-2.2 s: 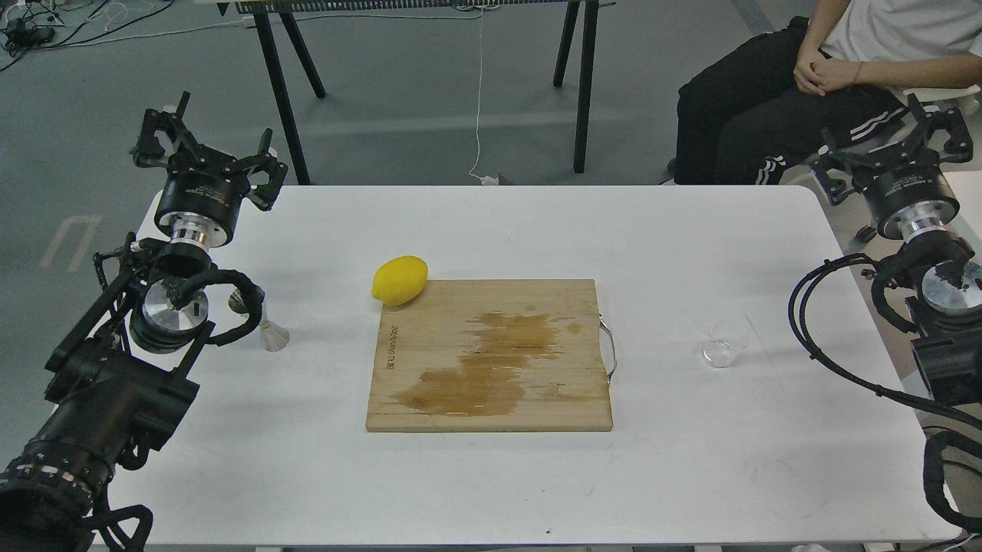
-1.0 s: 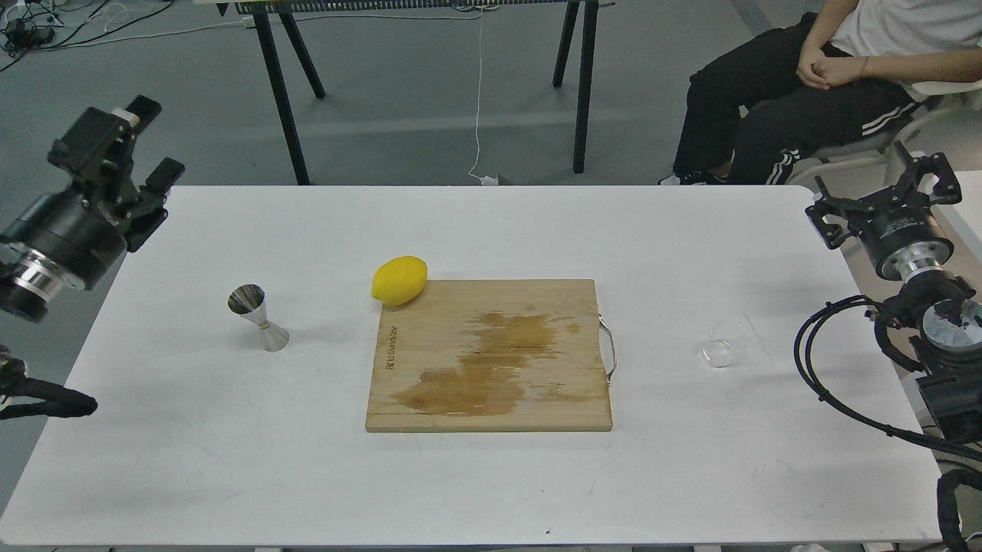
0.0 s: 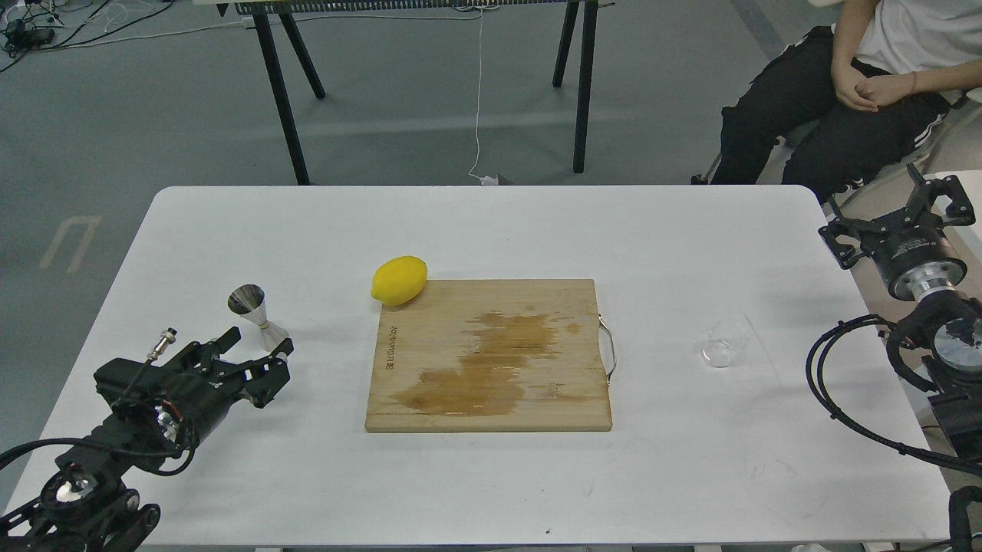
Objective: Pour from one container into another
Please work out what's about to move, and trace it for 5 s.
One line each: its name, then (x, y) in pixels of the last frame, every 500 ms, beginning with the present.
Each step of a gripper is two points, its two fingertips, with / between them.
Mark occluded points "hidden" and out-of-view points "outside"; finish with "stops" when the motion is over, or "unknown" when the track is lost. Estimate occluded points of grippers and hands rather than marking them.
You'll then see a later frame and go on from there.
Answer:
steel jigger: (259, 317) (259, 317) (265, 291) (333, 242) (507, 260) (498, 303) (484, 312) (486, 316) (492, 320) (487, 314) (484, 314)
robot's left gripper: (282, 345)/(232, 333) (277, 321)/(247, 317) (264, 311)/(256, 310) (309, 199)/(302, 197) (510, 260)/(506, 257) (488, 308)/(482, 303) (491, 318)/(471, 303) (502, 323)/(467, 295) (490, 326)/(455, 297) (484, 320)/(448, 292) (449, 327)/(414, 297)
robot's right gripper: (904, 174)/(831, 203) (906, 179)/(834, 208) (911, 177)/(838, 206) (917, 175)/(843, 204) (941, 178)/(865, 208) (943, 184)/(867, 214) (942, 185)/(867, 215) (941, 188)/(866, 218) stops

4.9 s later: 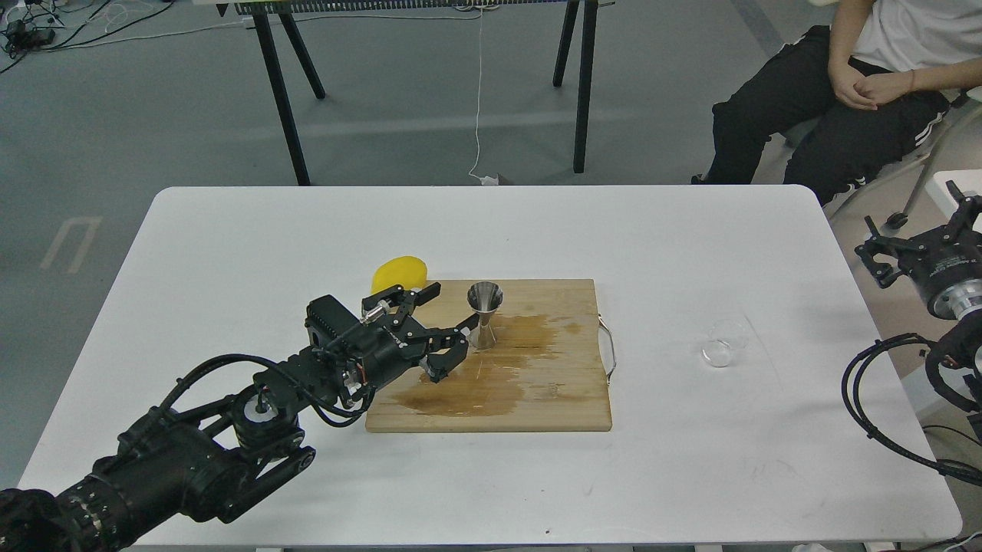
small clear glass beaker: (723, 345) (723, 345) (723, 345) (723, 345) (723, 345) (723, 345) (722, 341) (720, 333) (679, 243) (553, 219) (499, 243)
robot's left gripper: (466, 319)/(429, 290) (415, 300)/(373, 268) (248, 79)/(261, 128) (133, 73)/(211, 117) (134, 75)/(212, 118) (124, 75)/(203, 118) (121, 76)/(200, 119) (114, 75)/(194, 118) (103, 71)/(183, 116) stops
robot's right gripper: (944, 192)/(869, 222) (942, 195)/(867, 226) (970, 192)/(890, 218) (901, 308)/(828, 330) (819, 353)/(756, 370) (773, 349)/(716, 364) (737, 345)/(703, 354) (727, 343)/(701, 349) (702, 218)/(677, 235) (567, 205)/(556, 234) (507, 226)/(504, 256)

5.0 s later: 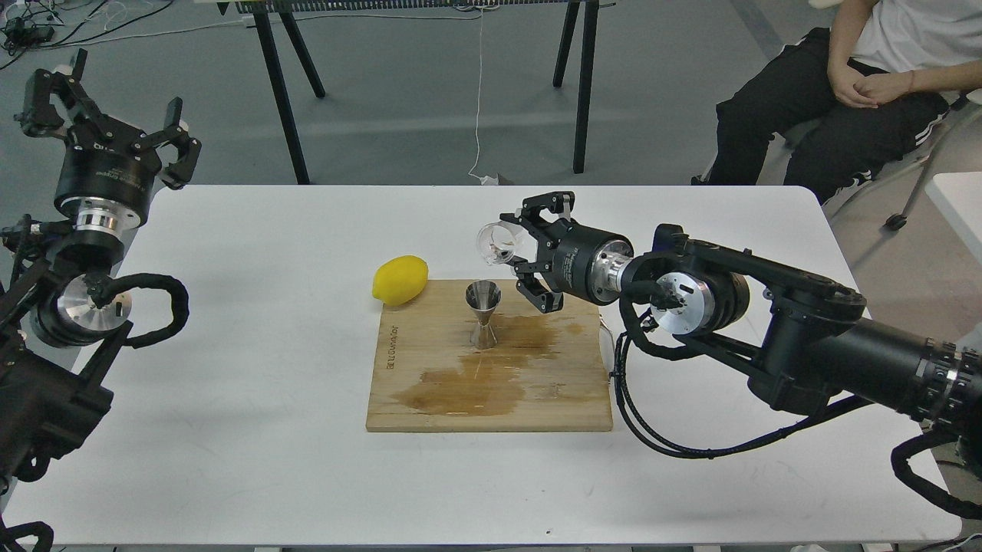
small clear glass beaker: (499, 242) (500, 254) (492, 258) (486, 261) (481, 262) (476, 262) (470, 257) (564, 213) (667, 226) (707, 286) (735, 327)
robot's left gripper: (100, 72)/(181, 116) (99, 73)/(181, 117) (99, 74)/(180, 118) (95, 74)/(176, 118) (92, 76)/(174, 120) (93, 77)/(175, 120) (92, 77)/(174, 120) (81, 78)/(166, 120) (77, 92)/(161, 132) stops
robot's right gripper: (507, 225)/(504, 256) (507, 236)/(509, 263) (488, 234)/(494, 260) (487, 238)/(497, 261) (481, 242)/(494, 261) (472, 250)/(488, 263) (461, 249)/(478, 256) (530, 189)/(537, 212) (695, 232)/(677, 257) (730, 301)/(706, 318) (745, 325)/(716, 341)

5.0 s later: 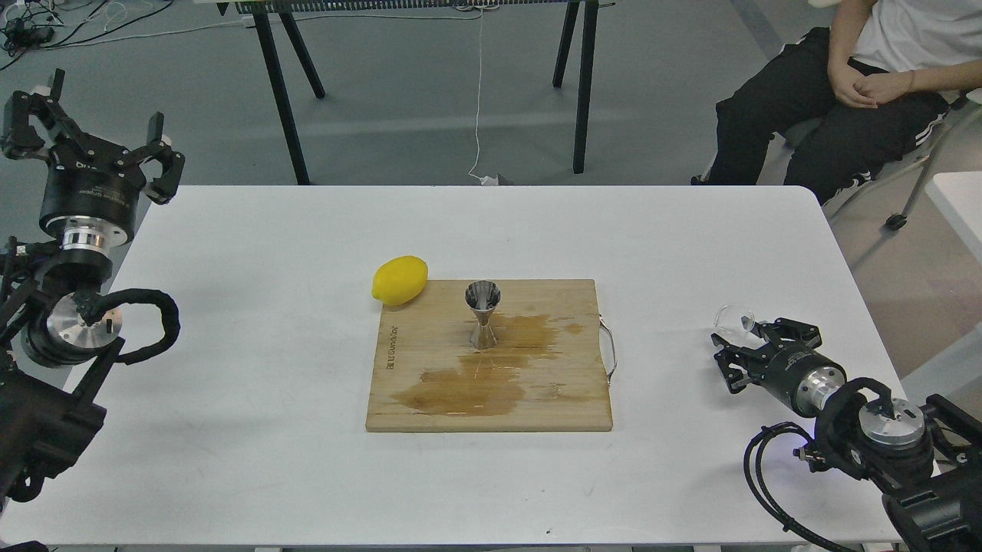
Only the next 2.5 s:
robot's right gripper: (744, 323)/(714, 339) (760, 323)/(719, 343) (751, 323)/(718, 339) (766, 324)/(713, 345) (768, 277)/(712, 303) (832, 116)/(763, 154)

